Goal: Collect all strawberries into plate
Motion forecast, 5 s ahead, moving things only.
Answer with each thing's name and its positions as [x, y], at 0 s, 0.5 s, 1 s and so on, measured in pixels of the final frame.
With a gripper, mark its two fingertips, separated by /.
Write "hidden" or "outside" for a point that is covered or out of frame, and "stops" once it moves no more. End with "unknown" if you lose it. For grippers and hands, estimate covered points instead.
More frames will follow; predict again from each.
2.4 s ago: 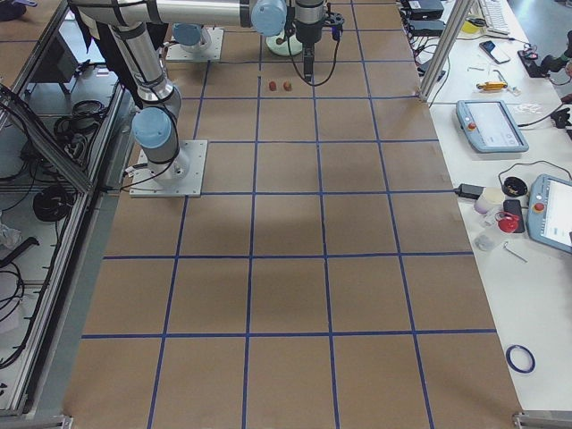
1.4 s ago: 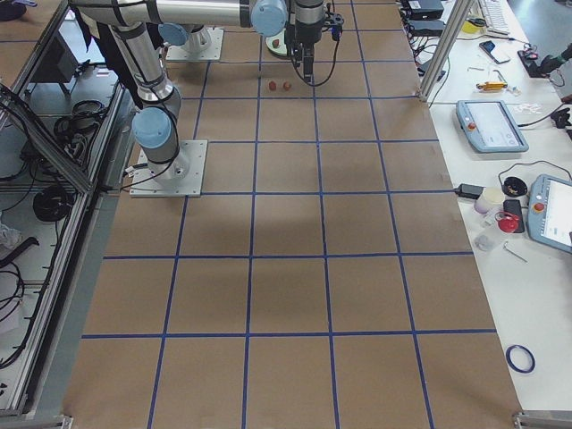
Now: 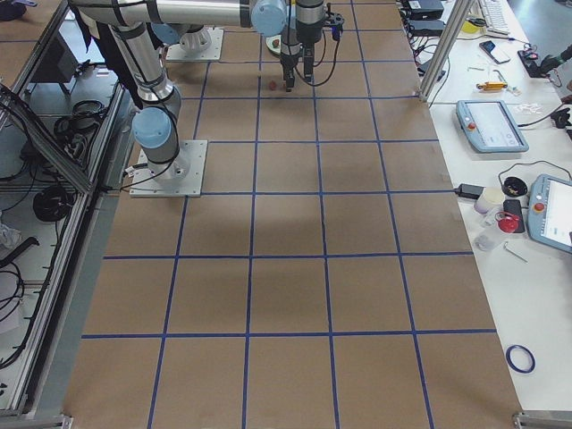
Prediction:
red strawberry: [287, 86] [288, 84] [288, 75] [284, 54] [279, 48] [276, 44] hidden hidden hidden hidden hidden
robot's left gripper: [286, 79]/[289, 91] [286, 84]/[288, 89] [290, 73]/[291, 78] [283, 52]/[284, 57] [278, 36]/[277, 41] [278, 33]/[276, 42] [281, 37]/[281, 50] [285, 61]/[287, 73] [278, 76]/[282, 88] [273, 79]/[276, 91] [273, 80]/[275, 89]

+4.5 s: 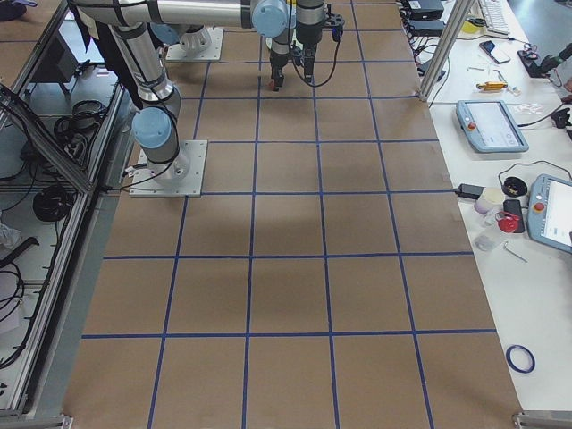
red strawberry: [273, 86] [273, 85] [273, 84] [278, 76] [288, 60] [295, 48] stops
robot's left gripper: [273, 79]/[276, 91] [273, 80]/[275, 89] [274, 82]/[275, 88] [280, 77]/[281, 81] [290, 49]/[290, 54] [287, 34]/[287, 38] [287, 28]/[288, 39] outside/[301, 11] outside stops

